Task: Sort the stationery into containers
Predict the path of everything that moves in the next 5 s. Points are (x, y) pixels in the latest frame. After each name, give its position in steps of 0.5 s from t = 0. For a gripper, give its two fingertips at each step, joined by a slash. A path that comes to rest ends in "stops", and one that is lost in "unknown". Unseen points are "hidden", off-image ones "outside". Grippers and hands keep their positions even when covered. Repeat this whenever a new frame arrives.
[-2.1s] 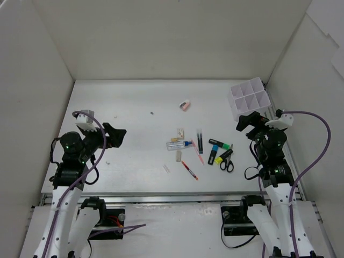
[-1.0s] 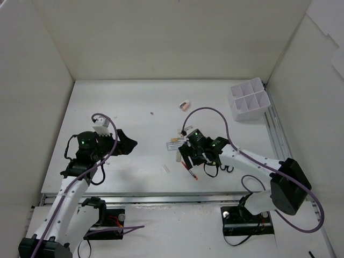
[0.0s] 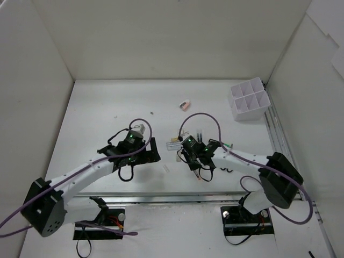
orange and black pen: (193, 171) (205, 163) (208, 163) (204, 164) (184, 161) (177, 152) (171, 144) (167, 139) (166, 136) (169, 135) (174, 137)
clear pen cap: (166, 168) hidden hidden hidden hidden hidden (160, 121) (160, 121) (160, 121) (163, 121) (169, 123)
robot's left gripper: (143, 161)/(160, 158) (158, 170)/(167, 167) (167, 168)/(169, 168) (166, 159)/(167, 159) (161, 118)/(161, 118) (160, 124)/(160, 124) (160, 122)/(160, 122) (160, 123)/(160, 123) (160, 123)/(161, 123) (165, 122)/(165, 122) (173, 127)/(173, 127)
robot's right gripper: (190, 166)/(191, 166) (204, 155)/(204, 155) (209, 155)/(209, 155) (205, 158)/(206, 158) (177, 158)/(177, 158) (166, 146)/(166, 146) (165, 141)/(165, 141) (165, 137)/(165, 137) (163, 134)/(164, 133) (166, 131)/(166, 131) (172, 134)/(173, 134)

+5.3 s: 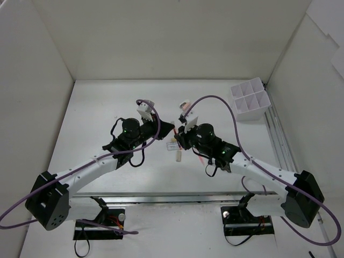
orange and black pen: (177, 138) (181, 136) (182, 129) (196, 104) hidden hidden hidden hidden hidden hidden hidden
clear pen cap: (173, 124) (178, 124) (181, 119) (198, 96) hidden hidden hidden hidden hidden hidden hidden
robot's left gripper: (175, 128)/(175, 128) (179, 128)/(179, 128) (182, 126)/(182, 126) (164, 131)/(179, 138) (131, 140)/(147, 139) (130, 142)/(146, 140) (131, 142)/(146, 140) (128, 139)/(143, 137) (125, 142)/(140, 140) (124, 149)/(139, 147) (122, 149)/(137, 148)
robot's right gripper: (175, 134)/(175, 134) (178, 134)/(178, 133) (180, 131)/(180, 131) (198, 100)/(198, 100) (249, 81)/(249, 81) (266, 85)/(266, 85) (267, 93)/(268, 94) (264, 90)/(275, 95) (223, 96)/(242, 94) (198, 127)/(212, 128) (200, 132)/(205, 133)

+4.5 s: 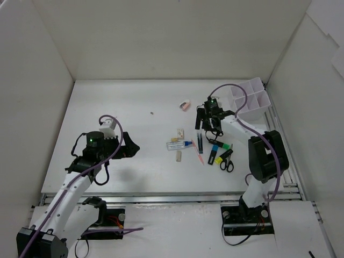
dark blue pen: (201, 142) (201, 142) (207, 127) hidden hidden hidden hidden hidden hidden hidden hidden
dark green pen: (199, 142) (197, 142) (197, 142) (197, 141) (197, 141) (197, 141) (197, 141) (197, 141) (197, 142) (206, 128) hidden
robot's left gripper: (123, 149)/(139, 147) (122, 149)/(137, 148) (122, 150)/(138, 148) (124, 146)/(139, 144) (127, 144)/(142, 141) (127, 143)/(143, 141) (124, 141)/(139, 139) (121, 149)/(137, 148) (122, 153)/(137, 152) (122, 154)/(137, 153) (125, 148)/(140, 146)
robot's right gripper: (198, 127)/(211, 129) (200, 132)/(205, 133) (204, 127)/(205, 127) (259, 82)/(260, 82) (276, 81)/(277, 81) (273, 83)/(274, 84) (255, 78)/(271, 83) (196, 109)/(213, 110) (191, 132)/(198, 132) (200, 129)/(201, 129) (246, 85)/(247, 85)

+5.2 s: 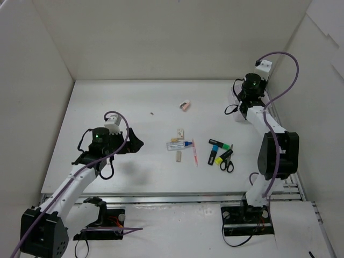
thin pink pen: (195, 152) (195, 152) (195, 152) (195, 152) (195, 152) (195, 152) (210, 135) hidden hidden hidden hidden
robot's left gripper: (128, 144)/(143, 143) (130, 141)/(145, 140) (130, 139)/(145, 139) (128, 139)/(143, 139) (127, 148)/(141, 147) (126, 152)/(141, 151) (126, 153)/(141, 152) (129, 148)/(144, 147) (131, 144)/(146, 143) (131, 144)/(146, 143) (130, 140)/(145, 140)
robot's right gripper: (263, 82)/(263, 82) (273, 76)/(274, 76) (270, 83)/(274, 84) (244, 74)/(263, 78) (197, 127)/(215, 126) (191, 150)/(199, 149) (202, 135)/(202, 135) (255, 89)/(256, 89) (272, 76)/(272, 77) (269, 86)/(270, 86) (260, 77)/(278, 85)

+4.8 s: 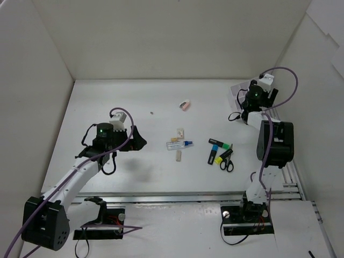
blue-capped highlighter: (213, 155) (213, 155) (213, 155) (213, 155) (213, 156) (213, 156) (212, 154) hidden (259, 70) hidden hidden
robot's left gripper: (131, 143)/(146, 142) (128, 141)/(143, 141) (127, 150)/(142, 151) (132, 153)/(146, 155) (134, 154)/(148, 155) (132, 153)/(146, 155) (130, 153)/(145, 155) (133, 146)/(148, 147) (136, 138)/(151, 140) (140, 138)/(154, 141) (140, 137)/(154, 140)
robot's right gripper: (261, 92)/(273, 97) (240, 71)/(261, 75) (211, 129)/(228, 124) (214, 148)/(231, 147) (206, 149)/(222, 151) (209, 151)/(217, 153) (210, 150)/(214, 151) (232, 94)/(236, 95) (258, 65)/(260, 67) (265, 71)/(267, 73) (256, 72)/(267, 77)

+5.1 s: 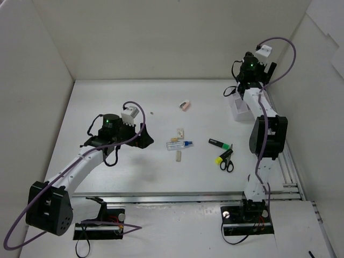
green-capped highlighter: (219, 144) (219, 144) (219, 144) (219, 143) (218, 139) (213, 128) (199, 106) (199, 105) (199, 105) (206, 96) (246, 80)
robot's left gripper: (140, 137)/(154, 141) (133, 146)/(148, 148) (132, 150)/(147, 152) (132, 152)/(147, 153) (132, 150)/(147, 151) (128, 147)/(143, 147) stops
robot's right gripper: (254, 65)/(269, 72) (224, 113)/(242, 118) (213, 135)/(226, 145) (214, 130)/(221, 145) (216, 132)/(220, 140) (217, 131)/(217, 131) (215, 120)/(218, 124) (191, 103)/(203, 101) (195, 112)/(203, 108) (204, 108)/(206, 106) (255, 74)/(257, 71)

